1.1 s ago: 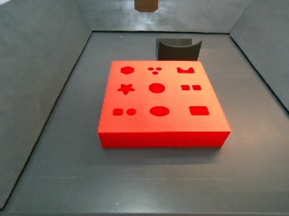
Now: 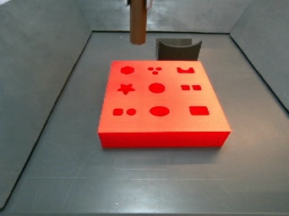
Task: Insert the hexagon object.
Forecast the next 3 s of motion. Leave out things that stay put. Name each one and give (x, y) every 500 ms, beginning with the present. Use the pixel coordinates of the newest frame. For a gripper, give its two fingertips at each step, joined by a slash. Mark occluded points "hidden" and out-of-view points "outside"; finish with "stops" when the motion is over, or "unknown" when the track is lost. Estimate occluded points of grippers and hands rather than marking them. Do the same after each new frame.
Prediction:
brown hexagonal peg: (138, 17) (134, 23) (130, 29) (127, 38) (127, 43) (124, 48) (123, 54)
robot gripper: (128, 5)/(148, 9) (124, 13)/(143, 17) (119, 21)/(137, 25) (117, 31)/(134, 35) (117, 36)/(134, 40) (114, 42)/(130, 45) (114, 48)/(130, 52)

